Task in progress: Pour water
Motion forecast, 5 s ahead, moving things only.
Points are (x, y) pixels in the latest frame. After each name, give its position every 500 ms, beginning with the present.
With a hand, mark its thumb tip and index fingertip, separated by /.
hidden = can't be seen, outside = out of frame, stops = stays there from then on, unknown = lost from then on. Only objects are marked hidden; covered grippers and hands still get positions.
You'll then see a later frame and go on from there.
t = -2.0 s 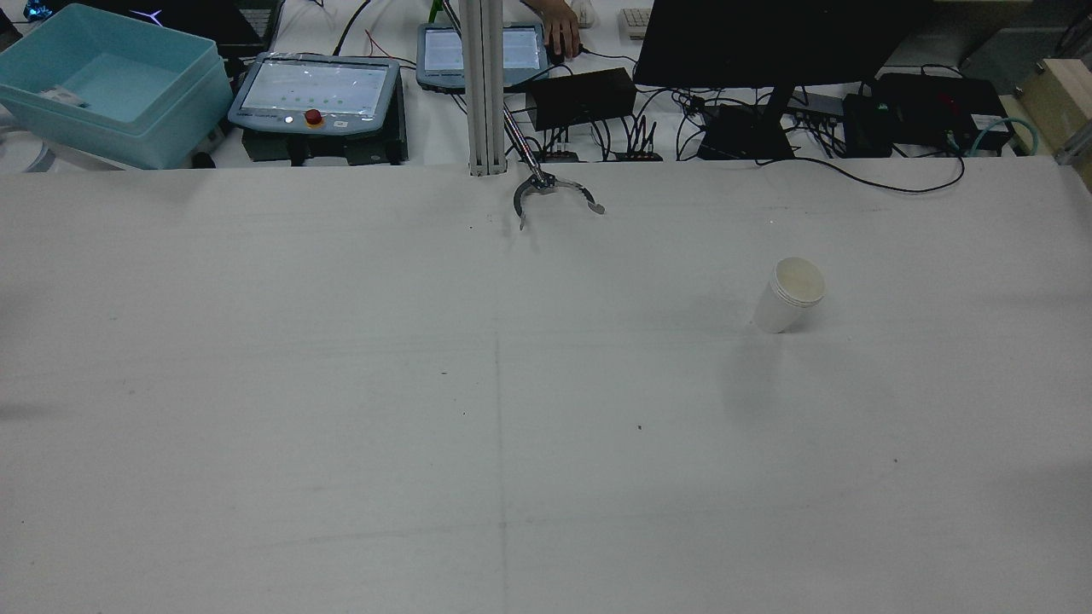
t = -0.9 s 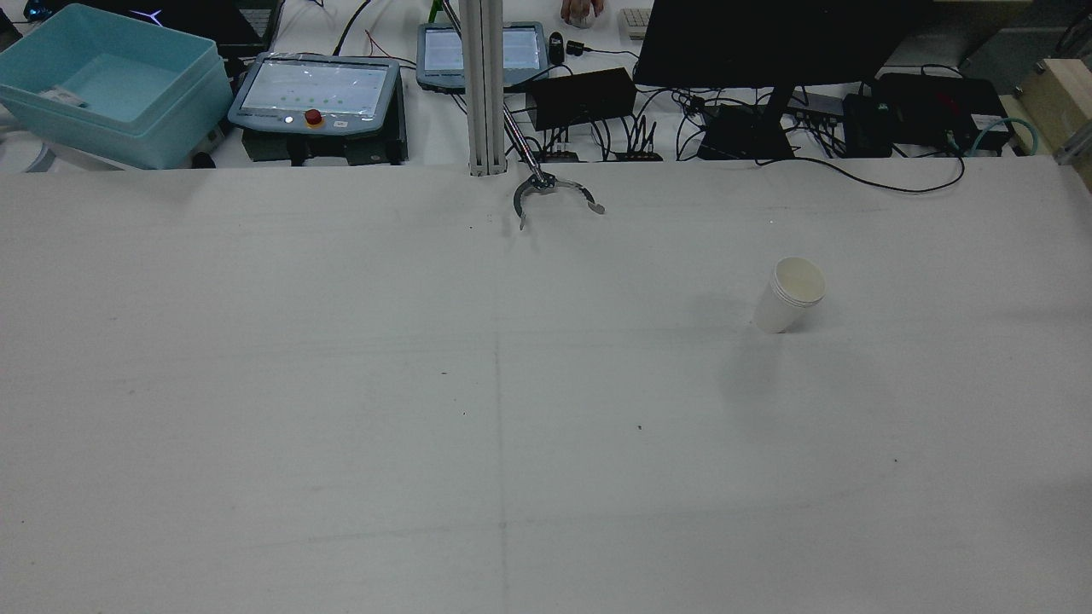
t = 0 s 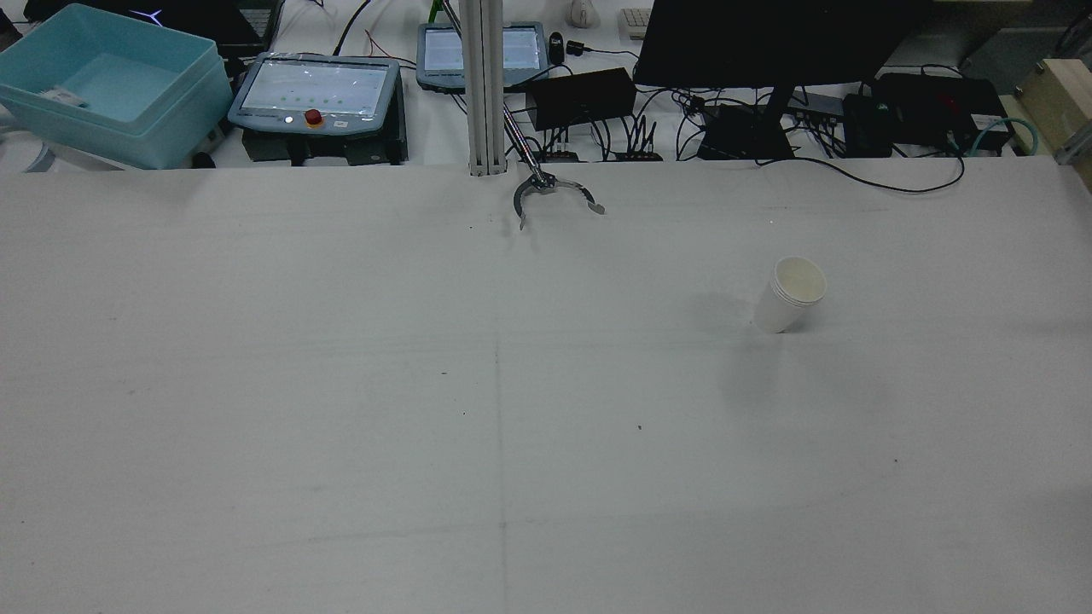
right robot hand: outside outside outside outside outside outside outside (1084, 202)/(1079, 116) (1077, 204)/(1071, 120) (1070, 207)/(1063, 124) (1063, 207)/(1055, 124)

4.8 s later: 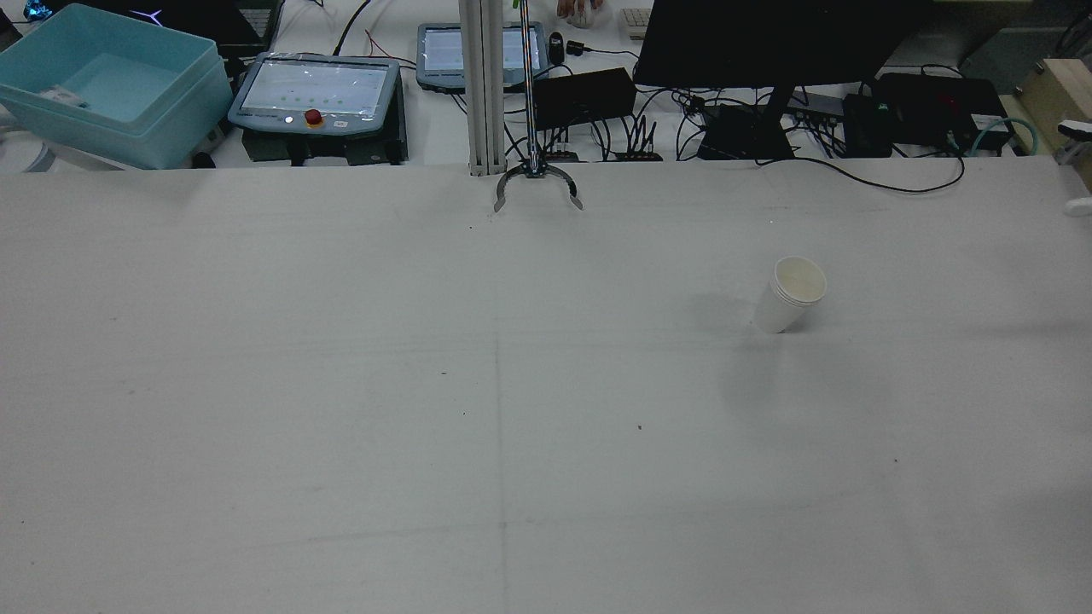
right robot hand: (1066, 208)/(1058, 126) (1058, 205)/(1050, 122) (1050, 203)/(1043, 118) (1040, 198)/(1034, 114) (1035, 196)/(1030, 113) (1032, 197)/(1027, 113) (1029, 199)/(1024, 114) (1027, 200)/(1022, 114) (1001, 205)/(1003, 118) (963, 214)/(973, 124) (882, 241)/(899, 146)

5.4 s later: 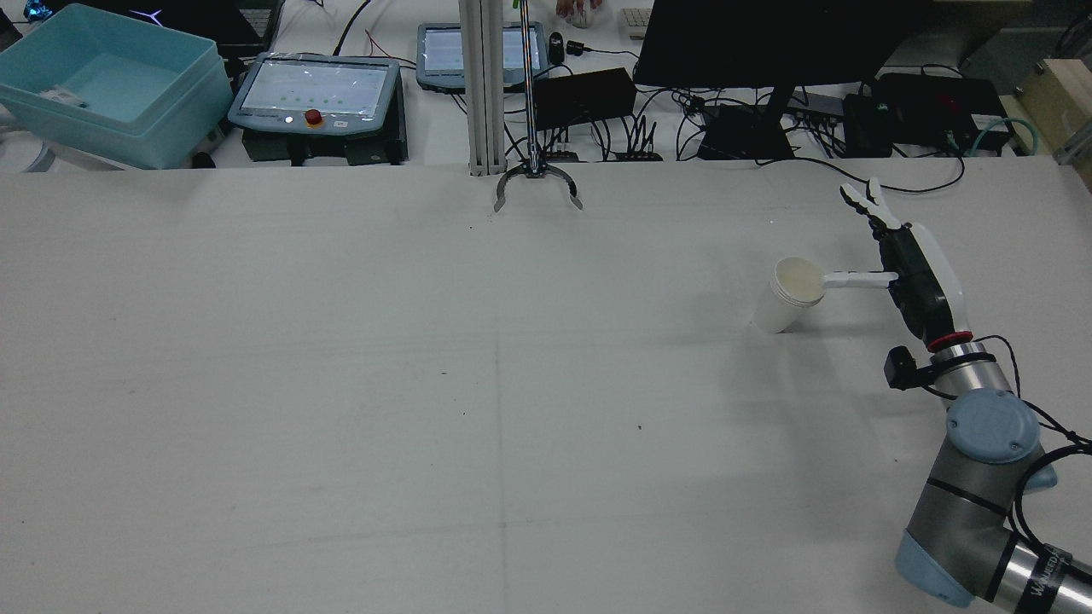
white stacked paper cups: (790, 295) (790, 295) (790, 295) (790, 295) (790, 295) (789, 295) (786, 295) (782, 288) (786, 258) (791, 231) (779, 195)
beige paper cup: hidden hidden hidden hidden hidden hidden hidden hidden hidden (243, 300) (435, 349)
left robot hand: outside outside outside outside outside outside outside outside outside (265, 326)/(297, 236) (455, 383)/(489, 290)
right robot hand: (822, 280)/(841, 188) (798, 308)/(818, 216) (789, 312)/(807, 223) (782, 310)/(797, 224) (777, 314)/(790, 231) (765, 320)/(787, 238) (754, 320)/(783, 243) (751, 298)/(770, 258) (754, 269)/(770, 223) (757, 243)/(771, 200) (743, 217)/(754, 161)

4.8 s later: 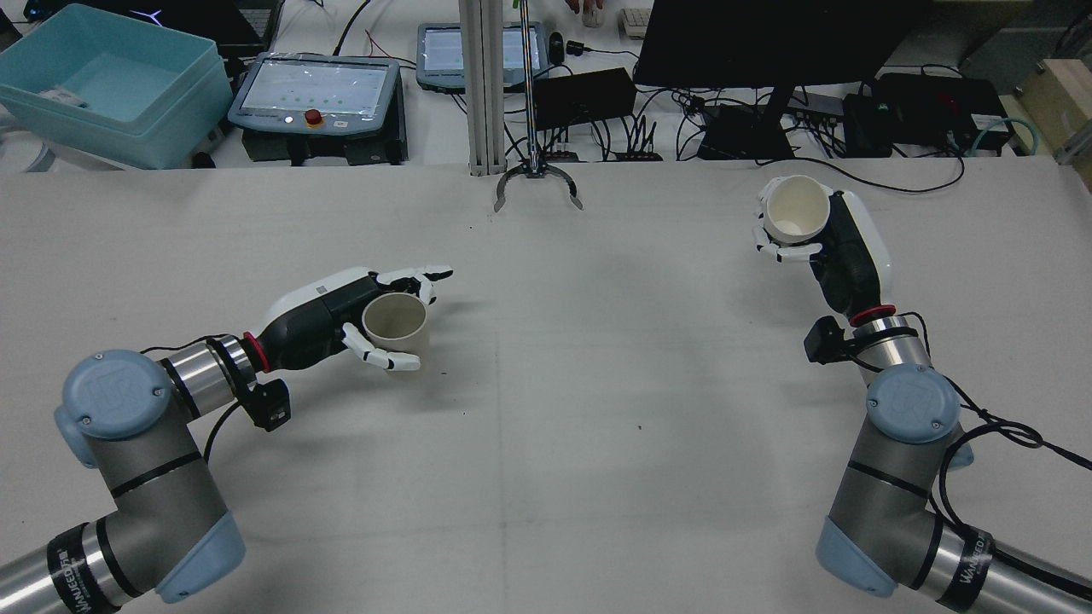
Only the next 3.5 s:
white stacked paper cups: (793, 213) (757, 172) (664, 175) (579, 206) (539, 233) (582, 203) (736, 112) (833, 55)
beige paper cup: (398, 331) (483, 373) (489, 372) (490, 371) (477, 357) (425, 315) (189, 276) (41, 251)
left robot hand: (418, 363)/(452, 271) (502, 409)/(536, 314) (508, 408)/(542, 311) (510, 407)/(544, 310) (498, 391)/(531, 295) (448, 345)/(478, 252) (215, 295)/(236, 208) (70, 264)/(85, 181)
right robot hand: (758, 229)/(773, 181) (724, 203)/(727, 136) (653, 212)/(639, 122) (587, 246)/(555, 144) (556, 271)/(514, 170) (595, 246)/(555, 136) (717, 156)/(704, 61) (793, 101)/(797, 14)
human hand: (568, 7)/(577, 14) (578, 29)/(592, 46) outside outside outside outside outside outside

